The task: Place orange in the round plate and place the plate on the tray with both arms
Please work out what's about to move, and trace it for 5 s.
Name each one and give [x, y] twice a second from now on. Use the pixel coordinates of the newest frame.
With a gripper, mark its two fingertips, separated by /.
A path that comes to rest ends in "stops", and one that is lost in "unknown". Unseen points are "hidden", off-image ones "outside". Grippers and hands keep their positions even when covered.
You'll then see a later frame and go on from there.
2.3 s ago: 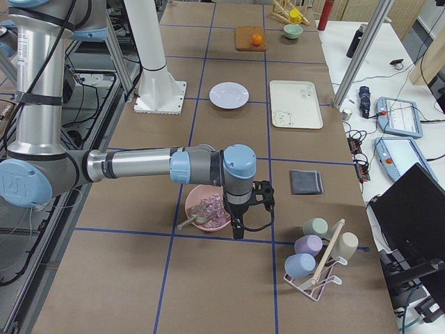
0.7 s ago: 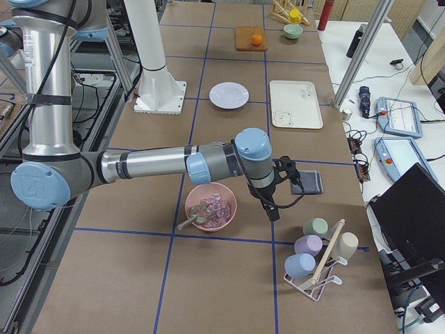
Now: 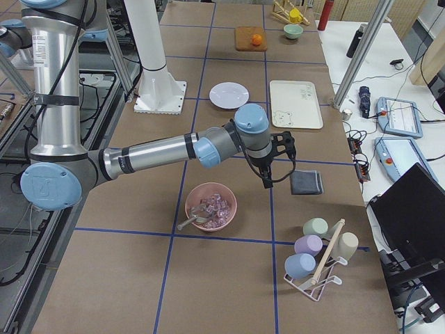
orange: [257, 40] [257, 40] [257, 40] [258, 39] [260, 39] [262, 39] [258, 46] [249, 63] hidden hidden hidden
left gripper: [268, 188]/[268, 184] [262, 176]/[261, 172] [255, 165]/[255, 161] [252, 157]/[251, 154] [252, 155]/[252, 151] [253, 152]/[253, 149] [252, 145]/[252, 142] [251, 134]/[251, 132] [249, 132]/[249, 129] [247, 129]/[247, 125] [245, 125]/[245, 121]
right gripper: outside outside outside [257, 40]/[257, 36] [259, 41]/[259, 36] [261, 41]/[261, 36] [258, 50]/[258, 44] [247, 71]/[246, 65] [234, 89]/[234, 83] [233, 90]/[233, 84] [242, 76]/[242, 71]

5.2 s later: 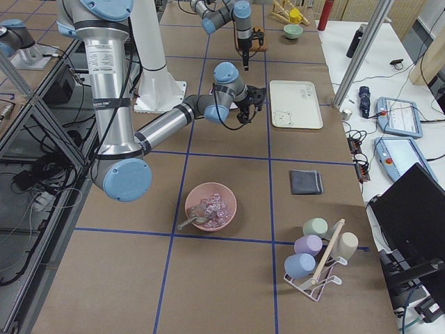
orange: hidden hidden [230, 95] [230, 95] [230, 95] [231, 95] [231, 94] [233, 94] [239, 92] [253, 89] [274, 84]
round white plate: [229, 95] [229, 95] [229, 95] [229, 95] [229, 95] [230, 95] [231, 94] [232, 93] [236, 91] [248, 88] [269, 82]
left gripper: [244, 123]/[244, 120] [233, 112]/[234, 109] [224, 105]/[225, 101] [216, 104]/[219, 98] [212, 103]/[215, 97] [215, 102]/[217, 97] [218, 101]/[219, 97] [221, 99]/[221, 97] [226, 95]/[225, 93] [238, 91]/[238, 88] [258, 86]/[257, 84]
right gripper: [246, 70]/[246, 65] [257, 43]/[257, 38] [265, 24]/[265, 20] outside outside outside outside outside outside outside outside

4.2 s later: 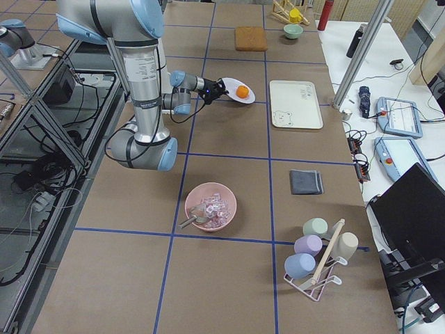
orange: [242, 92] [263, 86] [282, 85] [298, 94] [304, 98] [303, 99] [302, 99] hidden hidden hidden hidden
round white plate: [237, 90] [258, 85] [277, 84] [293, 92] [299, 96] stops
left gripper: [228, 93]/[227, 91] [247, 88]/[247, 86] [266, 87]/[265, 85] [282, 92]/[281, 90] [282, 98]/[283, 94] [273, 103]/[276, 97] [270, 117]/[274, 110] [279, 148]/[281, 141] [287, 179]/[287, 173] [282, 205]/[282, 200] [266, 227]/[265, 222]

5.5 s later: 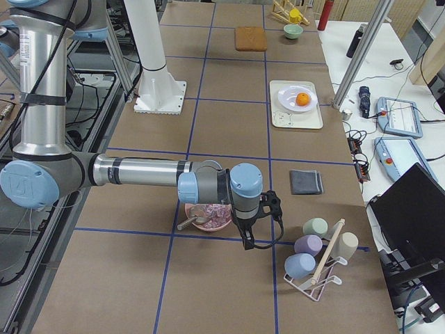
left gripper: [249, 249]/[249, 244] [249, 239]/[249, 234] [249, 229]/[249, 225] [249, 226]/[249, 221] stops

